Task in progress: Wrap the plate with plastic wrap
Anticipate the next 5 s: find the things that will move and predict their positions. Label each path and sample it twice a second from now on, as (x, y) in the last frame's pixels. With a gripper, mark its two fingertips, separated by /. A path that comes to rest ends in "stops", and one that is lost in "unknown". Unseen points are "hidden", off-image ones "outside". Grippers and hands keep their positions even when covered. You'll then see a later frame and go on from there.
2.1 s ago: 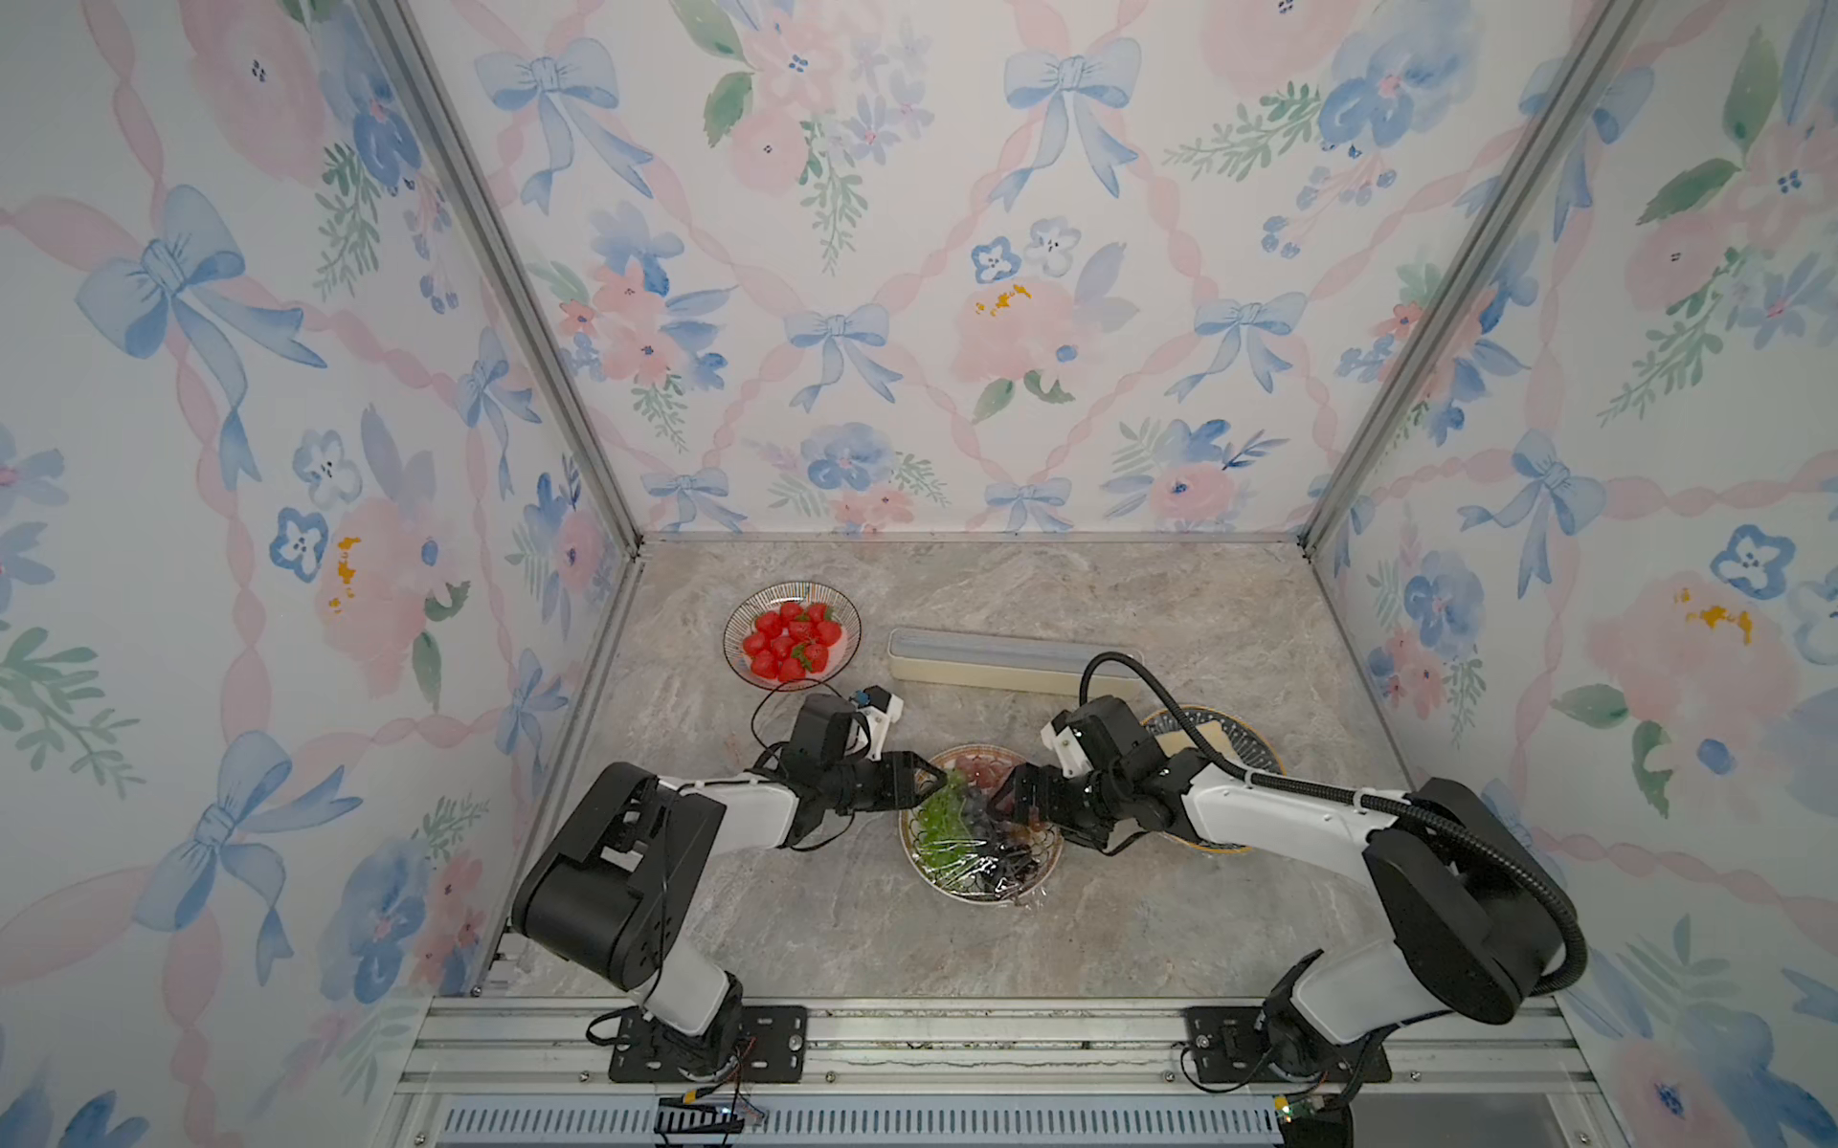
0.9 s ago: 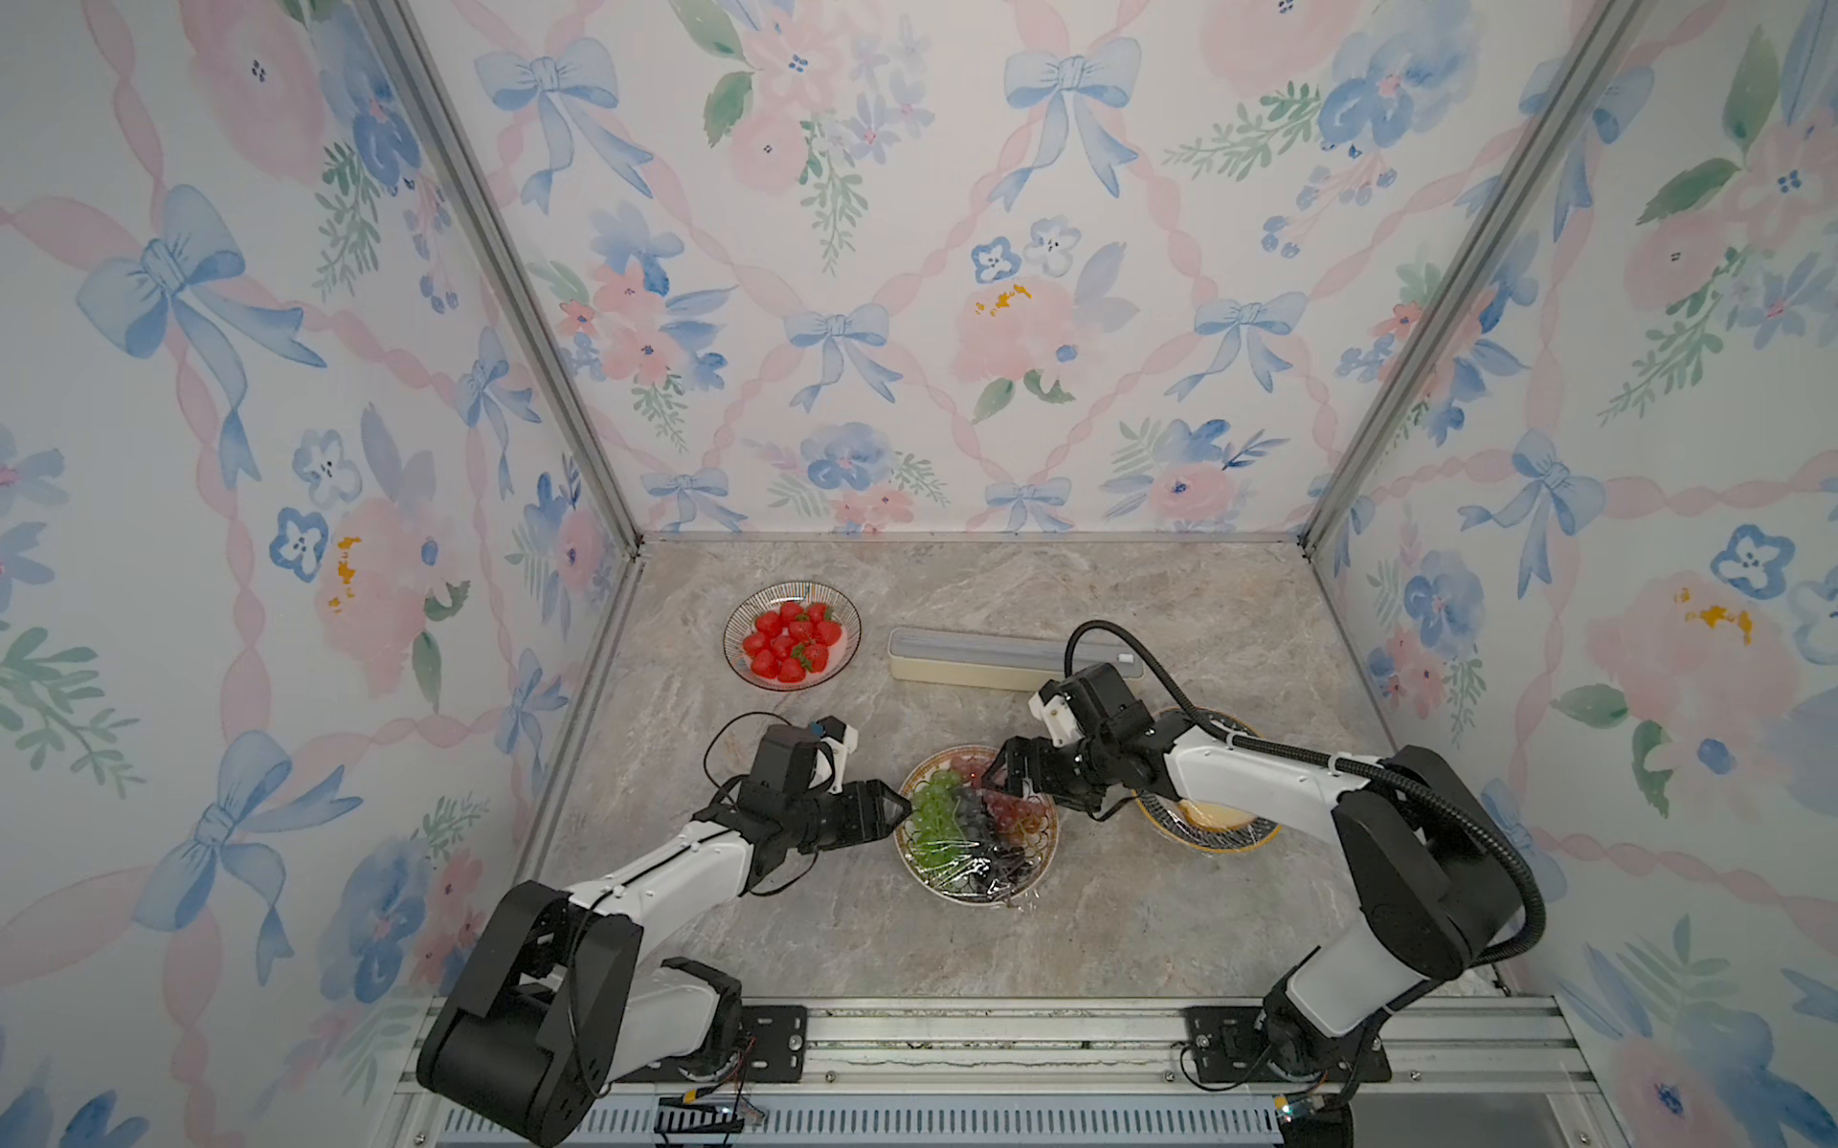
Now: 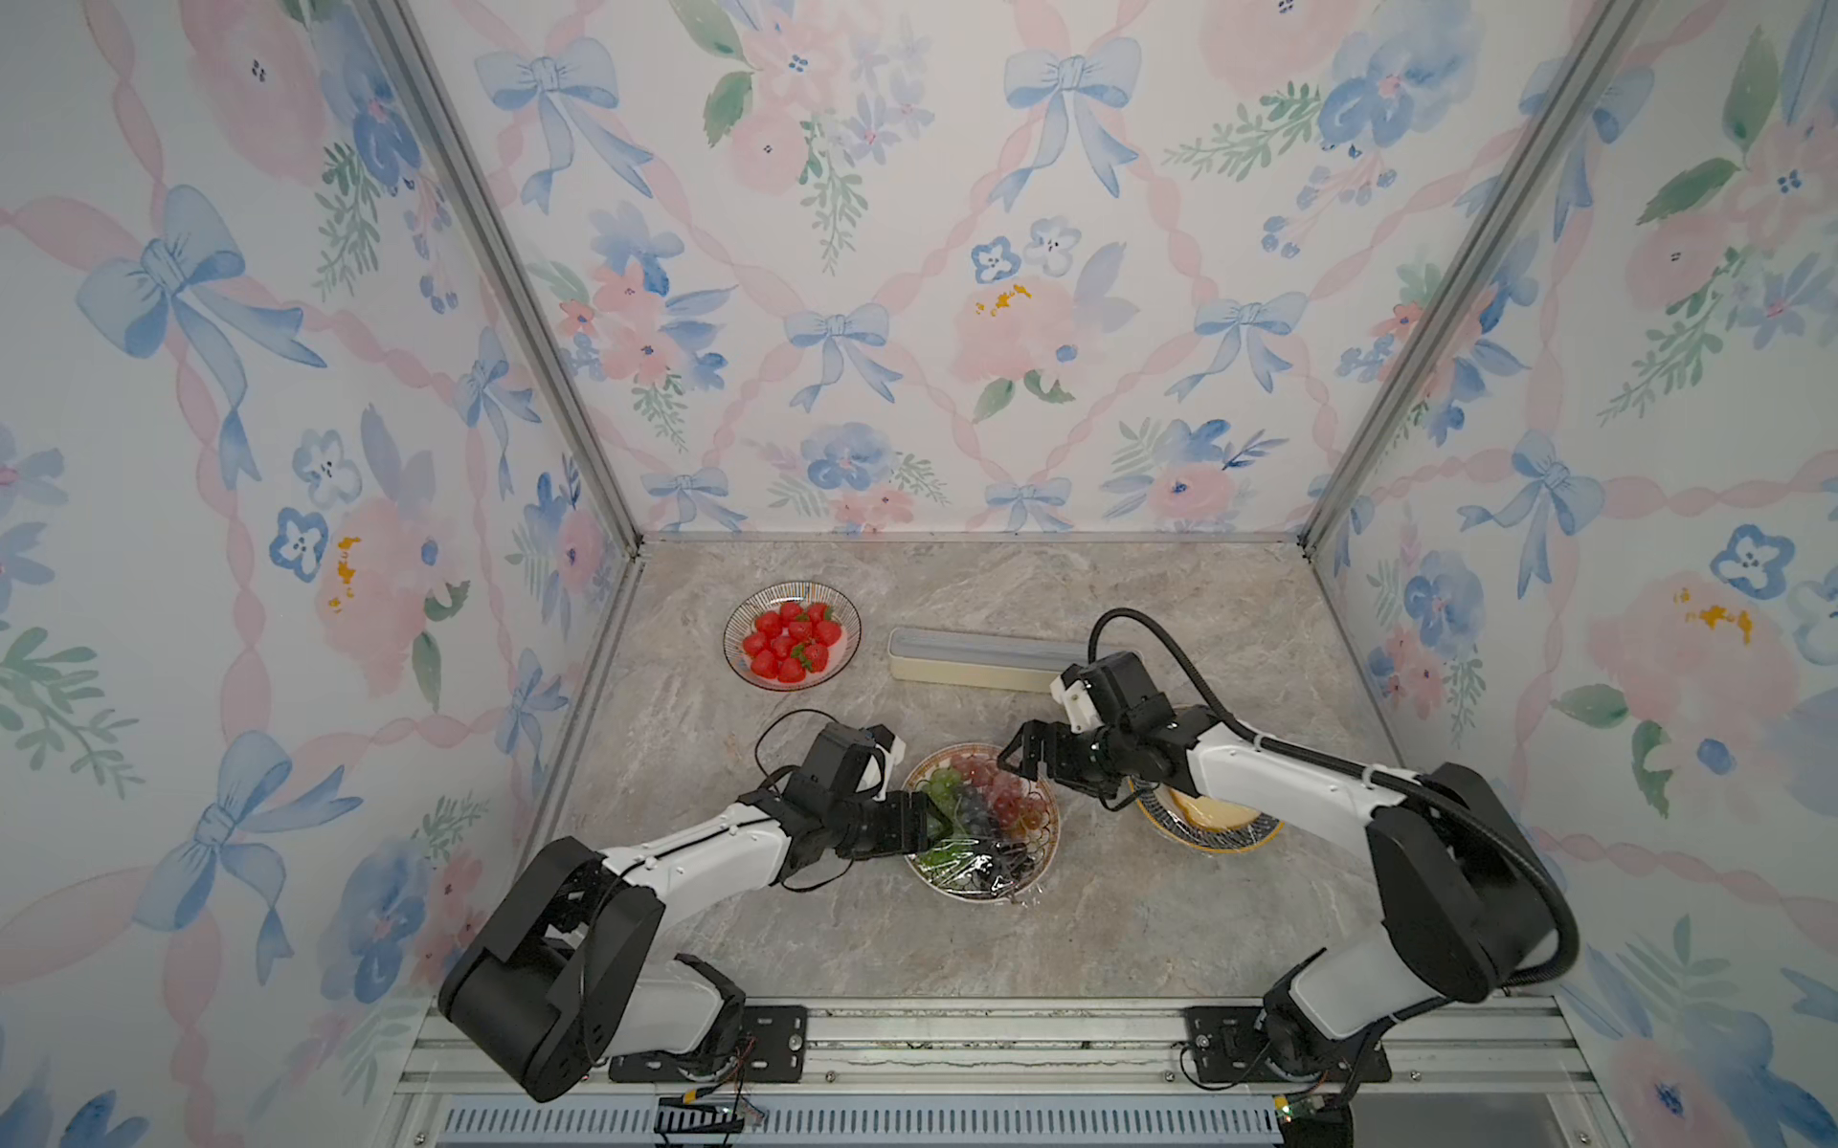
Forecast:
plate of grapes: (979, 824) (991, 821) (995, 809) (999, 798) (1002, 798) (1014, 792) (1034, 798) (1042, 799) (1061, 807) (1108, 825) (1156, 842)
patterned plate with bread: (1206, 778) (1206, 778) (1206, 778) (1206, 778) (1206, 778) (1206, 778) (1206, 778) (1206, 778) (1218, 778) (1252, 781) (1287, 783)
robot's left gripper: (910, 836)/(951, 829) (924, 839)/(965, 833) (936, 844)/(977, 840) (901, 804)/(944, 796) (928, 793)/(969, 791) (941, 802)/(981, 801) (970, 811)/(1011, 814) (841, 707)/(884, 698) (747, 656)/(790, 634) stops
robot's right gripper: (1000, 763)/(1055, 778) (1025, 820)/(1080, 850) (1019, 782)/(1071, 819) (1036, 814)/(1092, 849) (1003, 805)/(1055, 841) (1031, 797)/(1087, 830) (1071, 785)/(1138, 800) (937, 764)/(1003, 749) (891, 792)/(949, 777) (953, 785)/(1014, 773) (1029, 788)/(1093, 779)

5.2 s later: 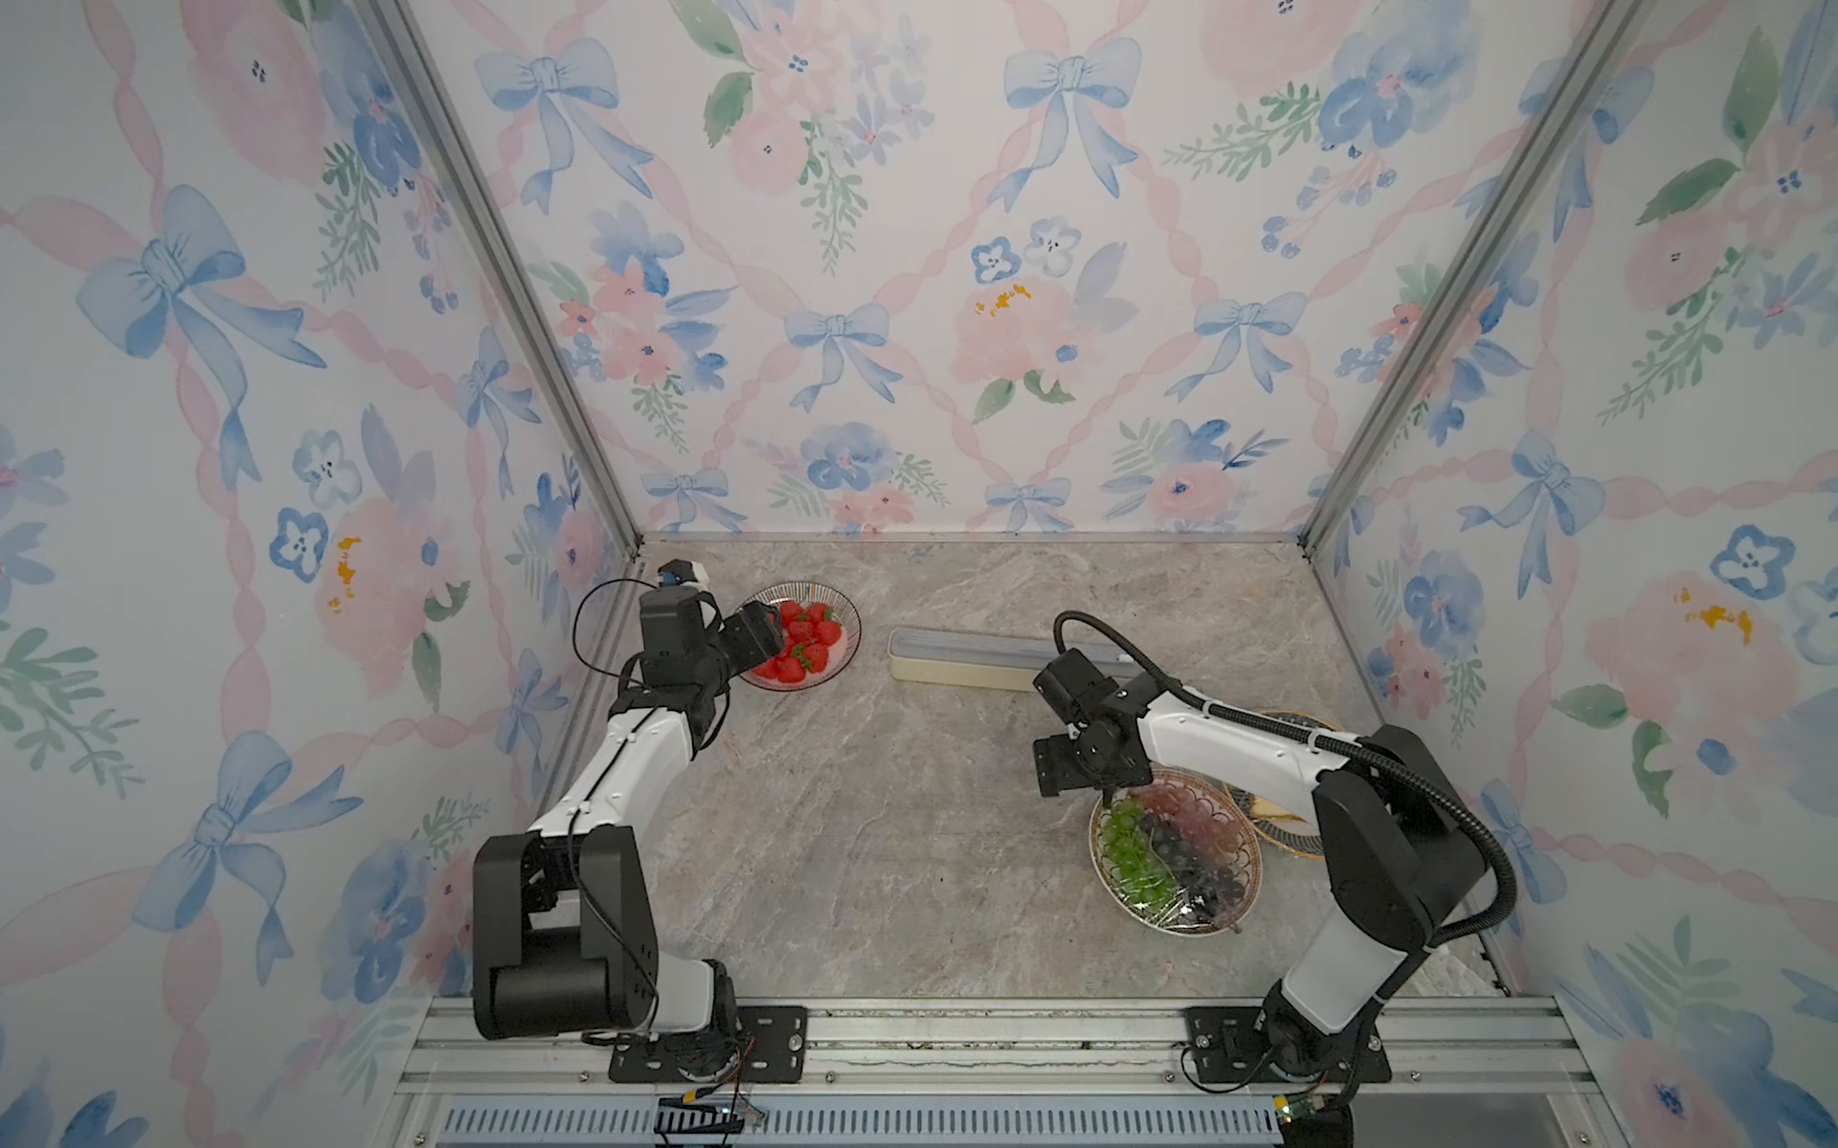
glass plate of strawberries: (793, 634) (793, 634) (793, 634) (794, 647) (809, 693) (882, 737) (922, 745) stops
plastic wrap dispenser box: (1014, 663) (1014, 663) (1014, 663) (1014, 663) (1014, 663) (1014, 663) (1014, 663) (1014, 663) (1005, 663) (981, 668) (956, 673)
robot's left gripper: (730, 635)/(777, 612) (691, 626)/(725, 606) (723, 648)/(739, 636) (730, 649)/(732, 648) (740, 720)/(743, 718) (823, 756)/(825, 755) (840, 755)/(870, 743) (848, 637)/(897, 624) (888, 648)/(933, 638) (834, 673)/(882, 659) (802, 641)/(847, 626)
robot's right gripper: (1049, 779)/(1115, 772) (1050, 745)/(1116, 738) (1051, 735)/(1114, 729) (1058, 729)/(1120, 724) (1076, 716)/(1137, 716) (1109, 695)/(1170, 708) (1103, 666)/(1157, 691) (1095, 645)/(1146, 671) (1079, 642)/(1129, 667) (1027, 650)/(1078, 670) (1026, 645)/(1081, 664)

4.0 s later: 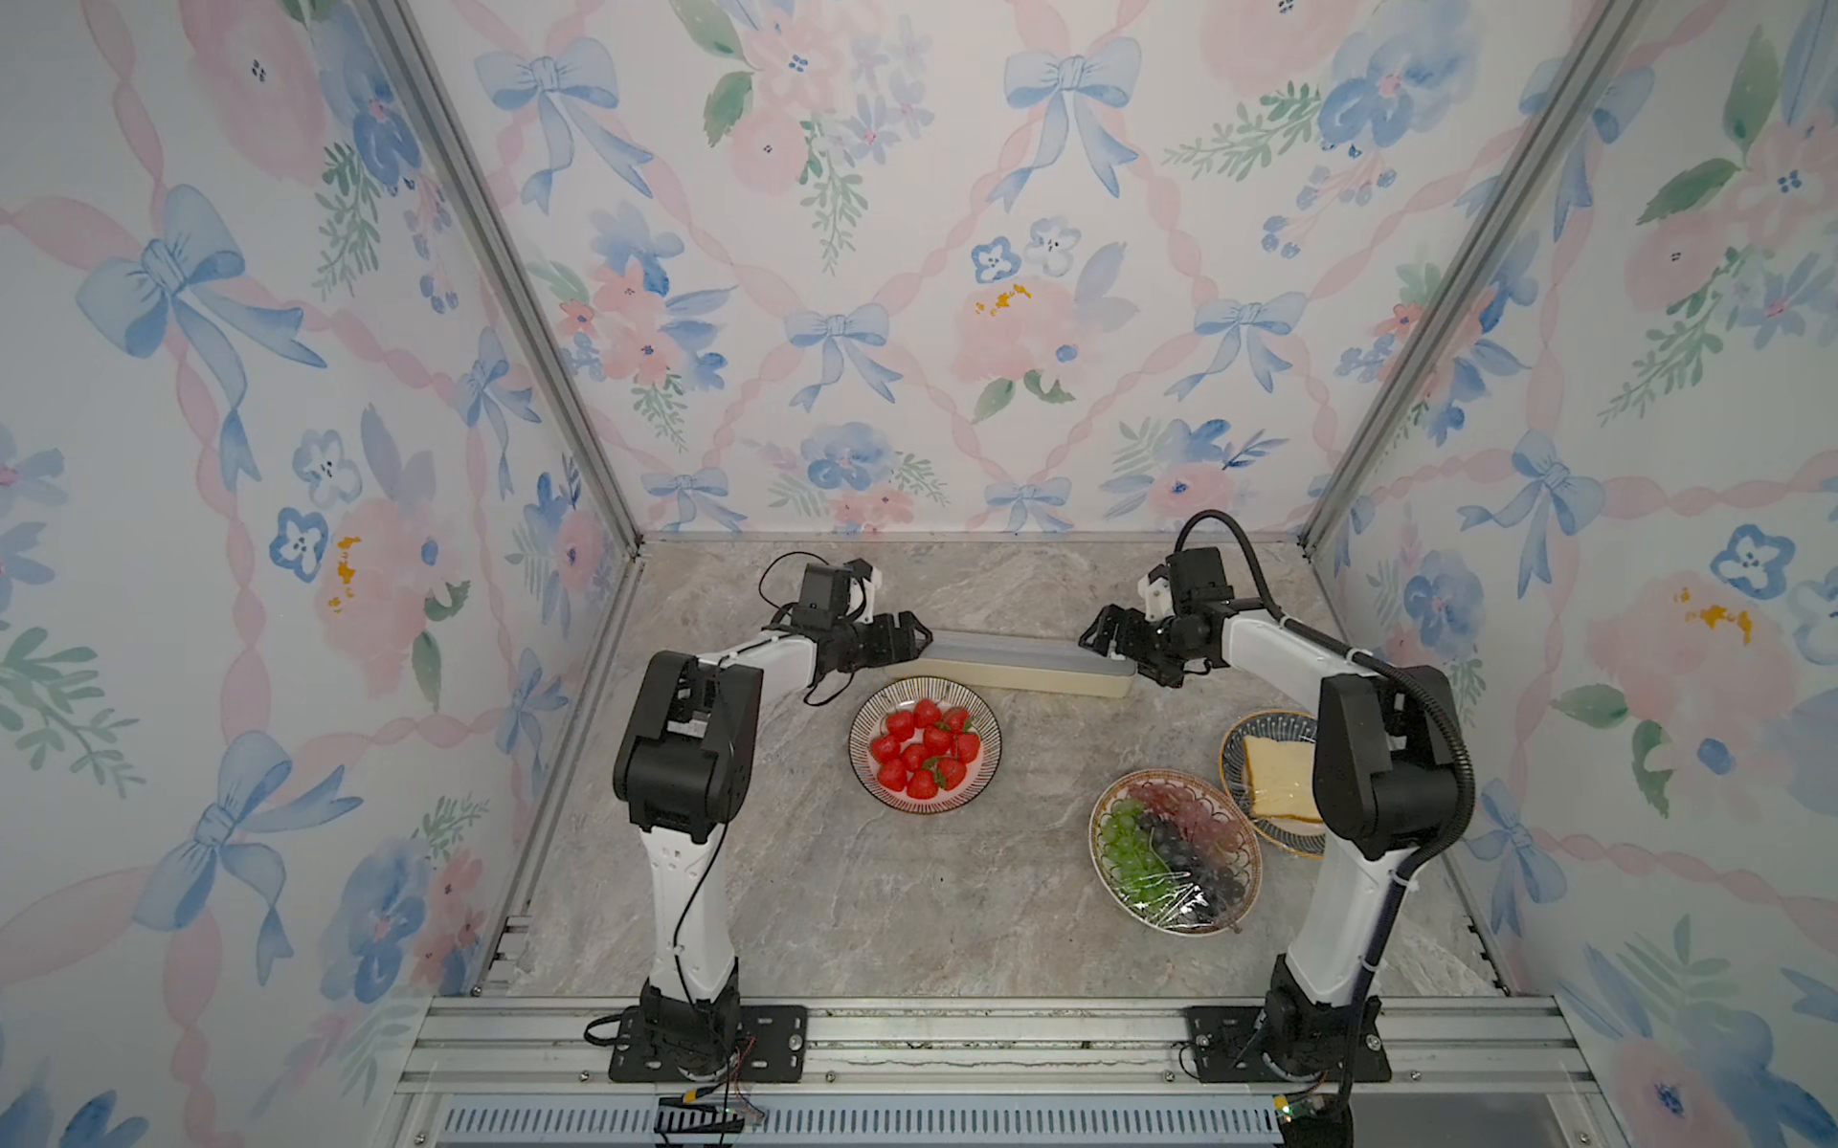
plastic wrap dispenser box: (1005, 663) (981, 668) (956, 673) stops
robot's left gripper: (888, 648)/(933, 638) (834, 673)/(882, 659) (802, 641)/(847, 626) (827, 646)/(870, 636) (830, 653)/(874, 650) (835, 655)/(878, 654) (922, 653)/(959, 655) (972, 627)/(1006, 630) (851, 582)/(891, 601) (855, 626)/(880, 646) (875, 638)/(886, 649)
robot's right gripper: (1079, 642)/(1129, 667) (1027, 650)/(1078, 670) (1026, 645)/(1081, 664) (1023, 649)/(1079, 664) (1026, 658)/(1084, 670) (1025, 660)/(1083, 672) (1015, 660)/(1072, 674) (1014, 654)/(1070, 668) (1010, 639)/(1063, 623) stops

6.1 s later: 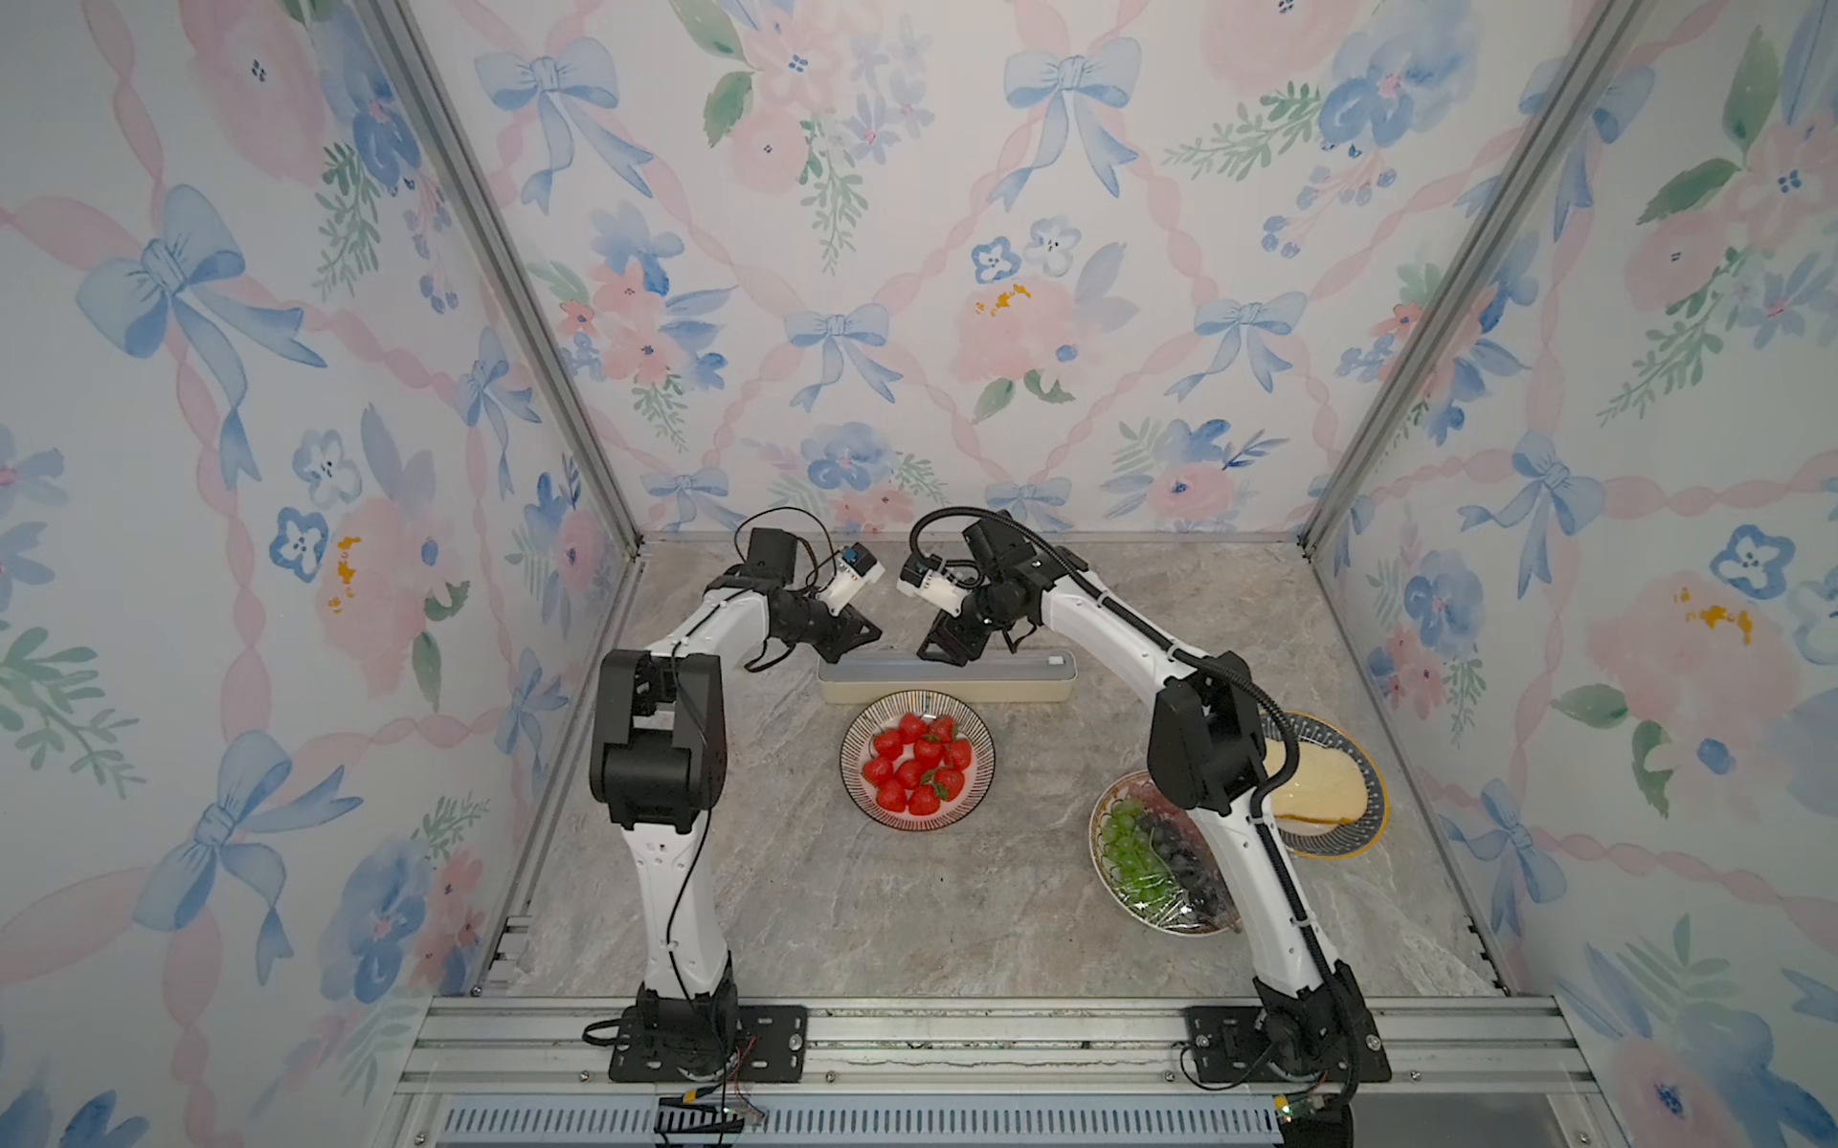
robot's right gripper: (921, 654)/(936, 626) (923, 651)/(934, 633) (926, 652)/(933, 640) (931, 649)/(932, 648) (930, 640)/(931, 638) (932, 637)/(933, 635) (939, 642)/(962, 609) (941, 656)/(960, 629) (974, 651)/(987, 636) (1012, 650)/(1015, 648) (1021, 638)/(1023, 636)

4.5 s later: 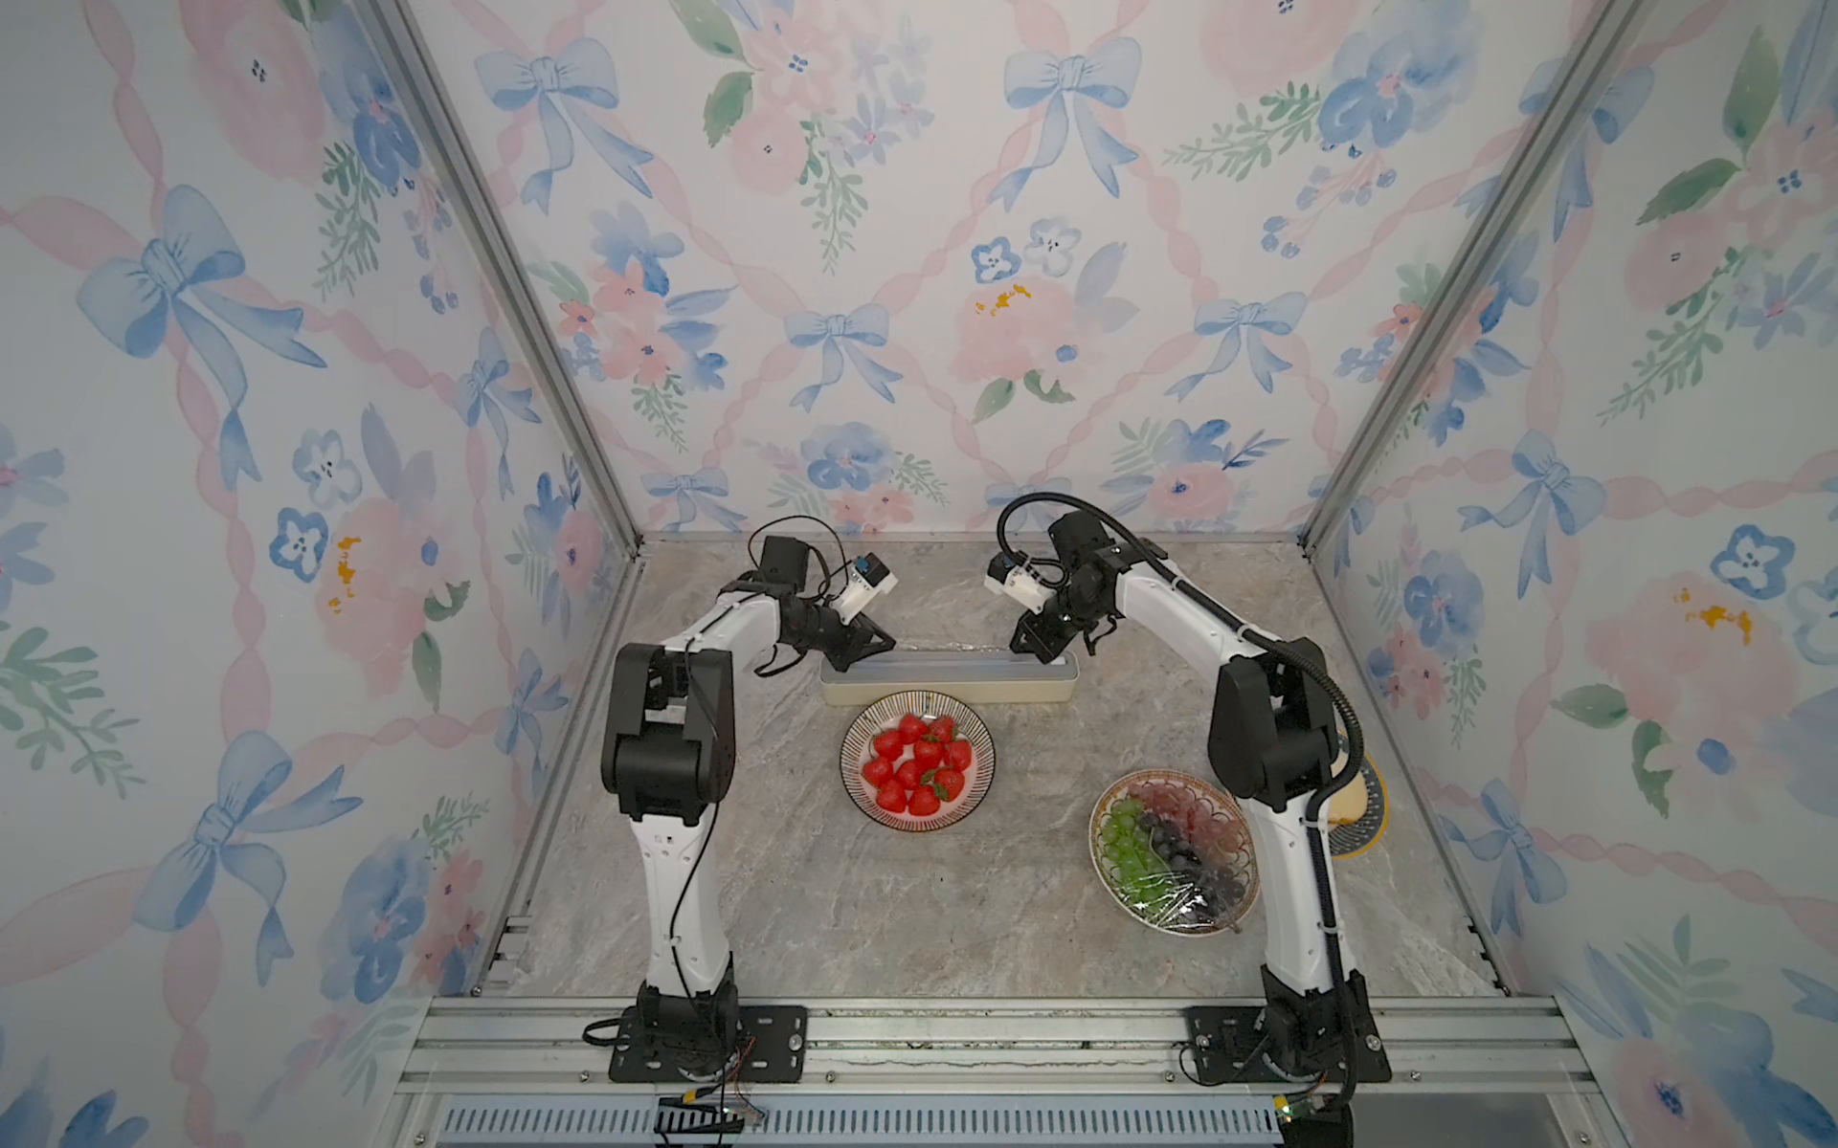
plastic wrap dispenser box: (948, 674) (951, 657) (954, 640) (951, 568) (945, 548) (945, 555) (945, 561) (943, 567) (940, 575) stops
clear plastic wrap sheet: hidden hidden (956, 606) (954, 531) (948, 505) (947, 503) (945, 505) stops
robot's left gripper: (893, 643)/(894, 644) (892, 629)/(893, 630) (891, 583)/(892, 584) (879, 508)/(880, 510) (870, 476)/(872, 477) (867, 465)/(868, 466) stops
robot's right gripper: (1012, 649)/(1014, 648) (1022, 635)/(1023, 633) (1032, 591)/(1034, 589) (1037, 507)/(1039, 506) (1032, 478)/(1034, 476) (1032, 467)/(1034, 465) stops

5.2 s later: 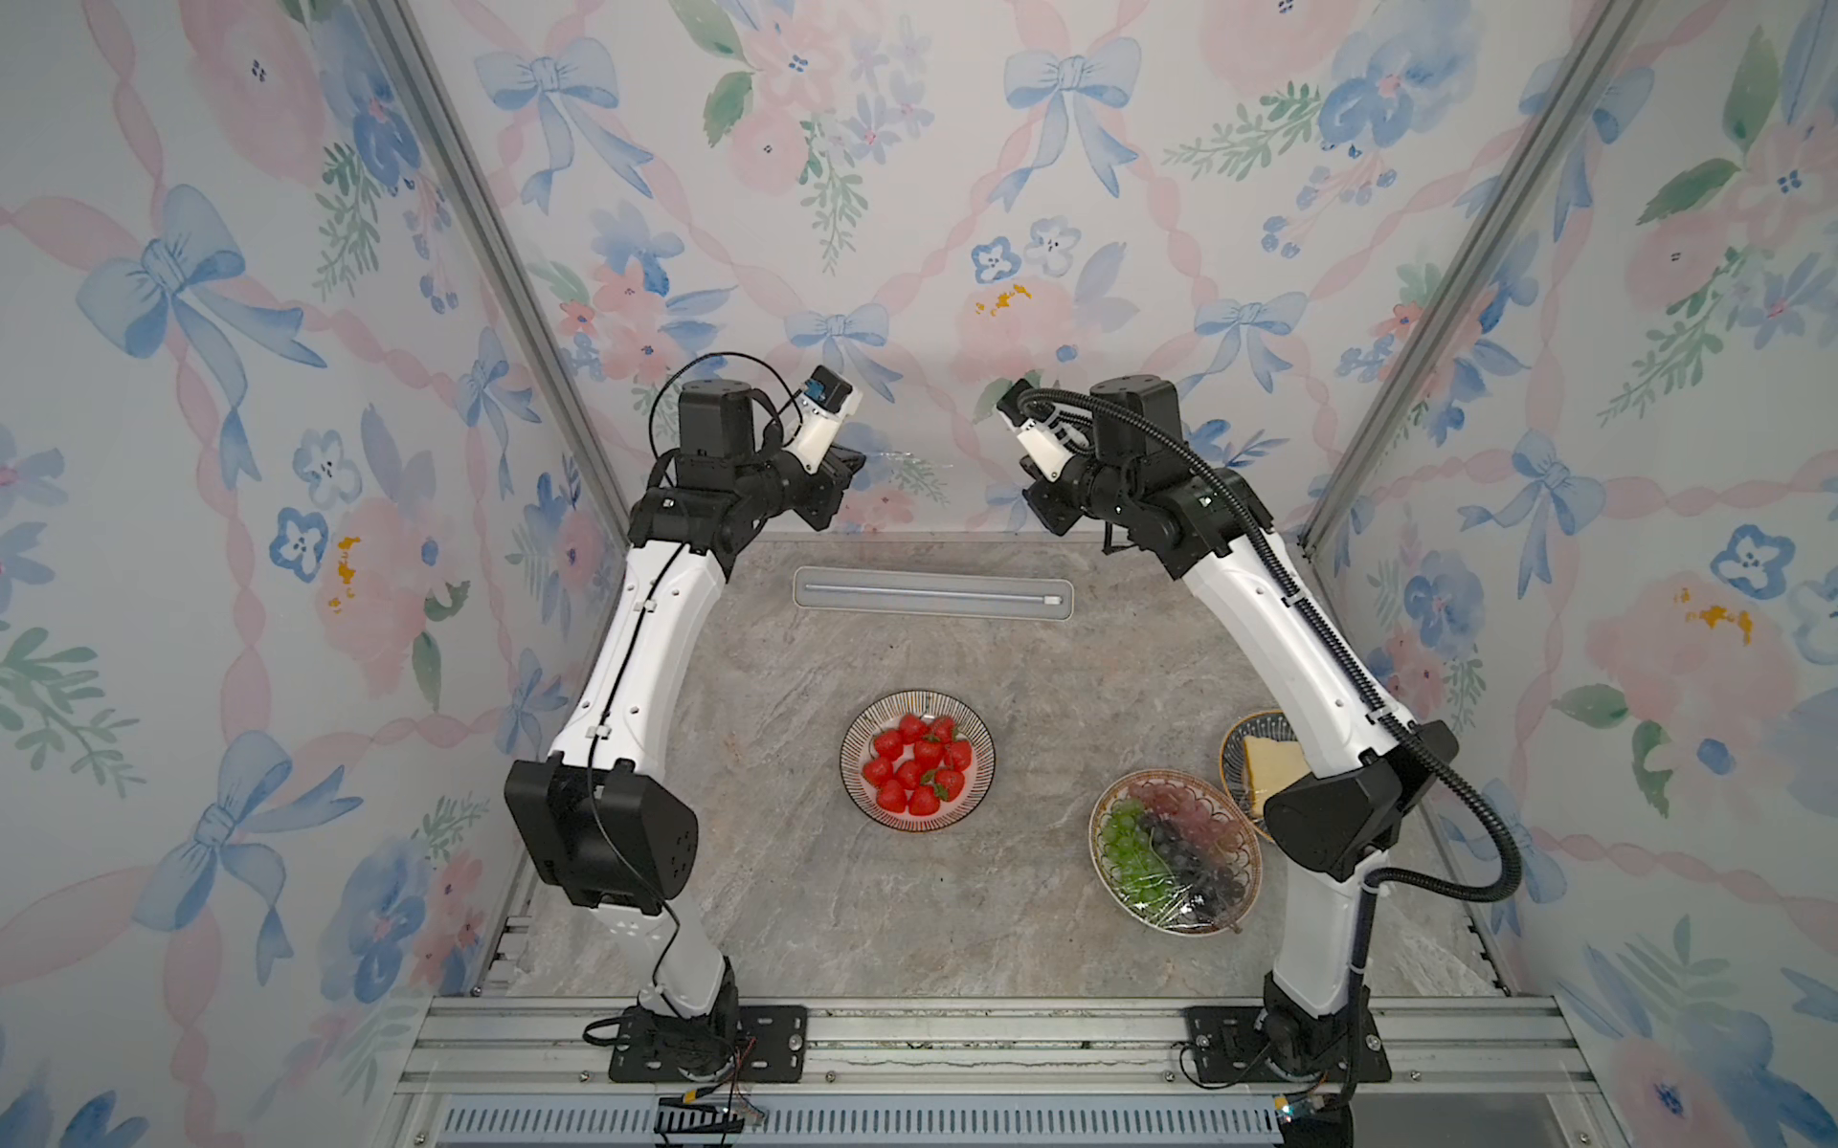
plastic wrap dispenser box: (933, 591) (930, 600) (929, 607) (928, 611) (928, 618) (928, 624) (928, 630) (927, 635) (923, 642) stops

